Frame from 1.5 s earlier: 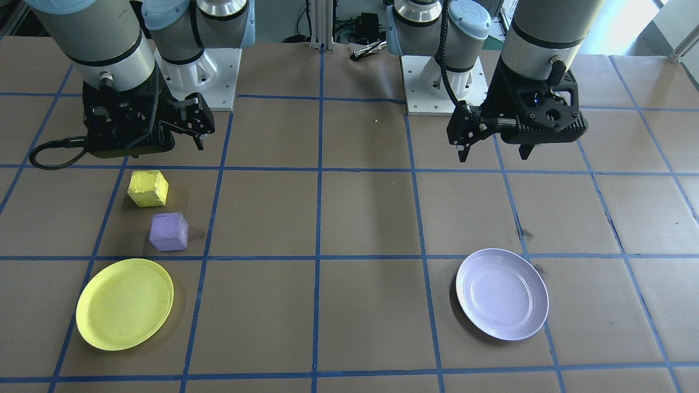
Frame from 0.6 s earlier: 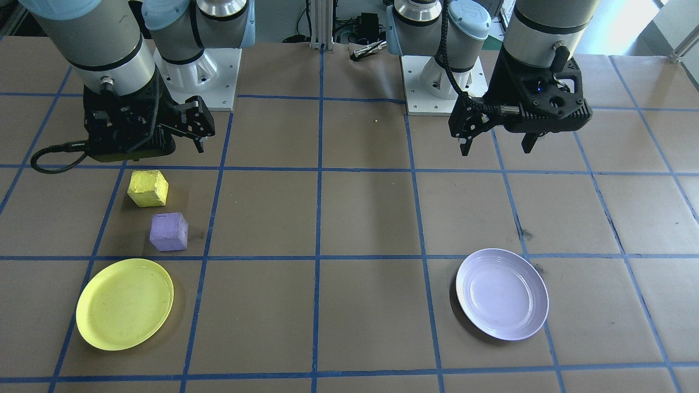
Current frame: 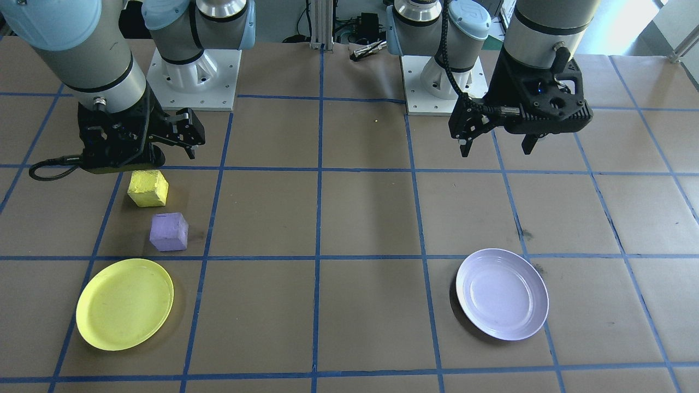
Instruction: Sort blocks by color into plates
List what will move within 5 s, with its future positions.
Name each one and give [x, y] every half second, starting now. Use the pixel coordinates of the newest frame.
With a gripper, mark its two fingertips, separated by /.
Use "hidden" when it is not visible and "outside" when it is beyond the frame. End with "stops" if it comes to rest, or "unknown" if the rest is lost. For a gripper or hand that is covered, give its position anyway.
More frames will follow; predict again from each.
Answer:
yellow block: [147, 188] [147, 188] [147, 188] [147, 188] [140, 192] [130, 198] [123, 221] [119, 275] [119, 295] stops
left gripper: [192, 158]/[133, 166] [176, 156]/[125, 166] [160, 154]/[117, 167] [160, 171]/[121, 184] [153, 180]/[116, 194] [144, 186]/[109, 202] [138, 210]/[103, 229] [138, 264]/[101, 289] [150, 270]/[114, 297] [168, 251]/[136, 278] [184, 235]/[153, 260]
right gripper: [465, 156]/[526, 154] [466, 156]/[527, 153] [466, 155]/[528, 153] [466, 156]/[529, 154] [466, 157]/[528, 155] [466, 158]/[528, 156] [468, 159]/[530, 157] [475, 161]/[536, 158] stops

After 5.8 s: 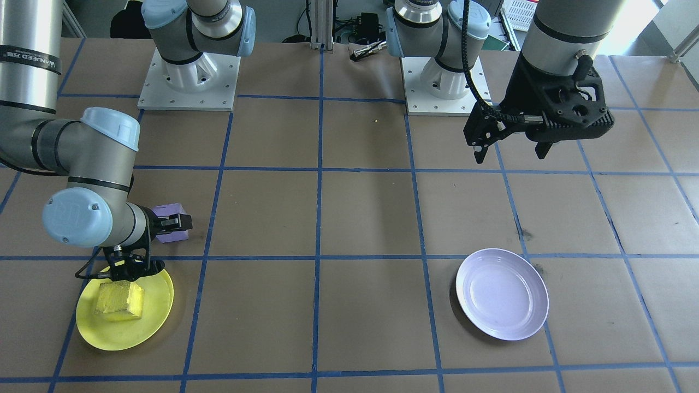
purple block: [169, 223] [200, 224] [231, 225] [272, 225] [338, 223] [371, 225] [376, 227] stops
left gripper: [186, 230]/[153, 246] [218, 225]/[186, 242] [250, 220]/[219, 238] [292, 217]/[261, 233] [357, 220]/[320, 225] [376, 222]/[332, 225] [319, 201]/[270, 205] [232, 167]/[182, 169] [219, 150]/[167, 147] [215, 134]/[160, 127] [213, 129]/[158, 121]
right gripper: [479, 163]/[541, 158] [480, 163]/[541, 158] [480, 163]/[541, 158] [481, 162]/[542, 158] [481, 160]/[542, 156] [479, 163]/[540, 159] [462, 176]/[522, 170] [437, 192]/[496, 185] [410, 206]/[466, 203] [381, 219]/[436, 222] [371, 227]/[424, 233]

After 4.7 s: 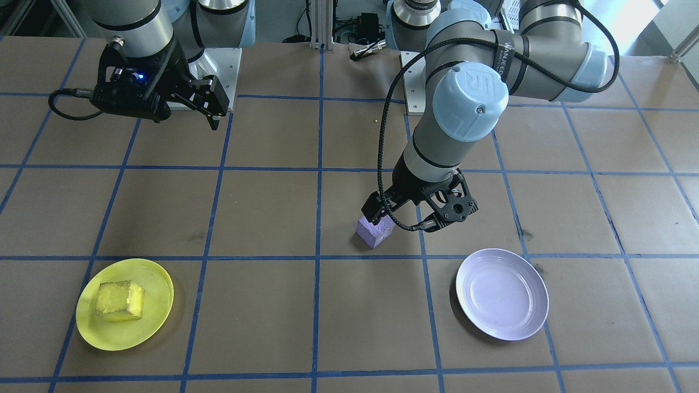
purple block: [376, 229] [376, 229] [376, 228] [376, 228] [376, 229] [378, 230] [391, 227] [405, 225] [458, 230] [491, 249] [501, 273]
right gripper: [372, 223]/[426, 228] [370, 229]/[423, 235] [368, 235]/[420, 241] [366, 239]/[416, 246] [364, 238]/[410, 246] [363, 237]/[405, 246] [376, 231]/[416, 241] [389, 224]/[427, 236] [443, 227]/[482, 241] [475, 238]/[516, 256] [484, 252]/[526, 274]

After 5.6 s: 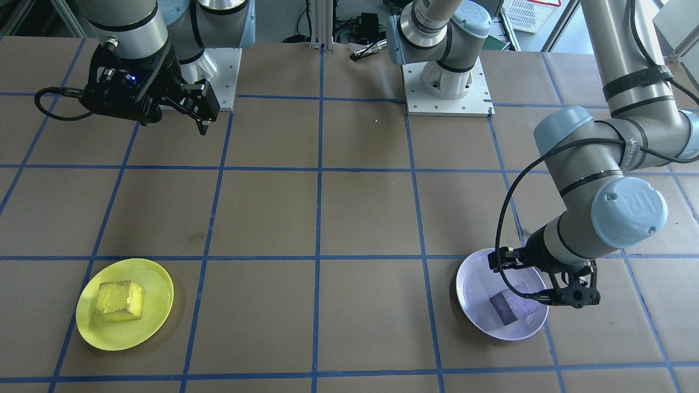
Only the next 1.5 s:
left gripper: [203, 134]/[145, 124] [202, 137]/[143, 127] [186, 149]/[126, 139] [156, 172]/[95, 161]
right gripper: [496, 270]/[540, 297] [483, 235]/[535, 246] [469, 199]/[525, 198] [453, 161]/[510, 154]

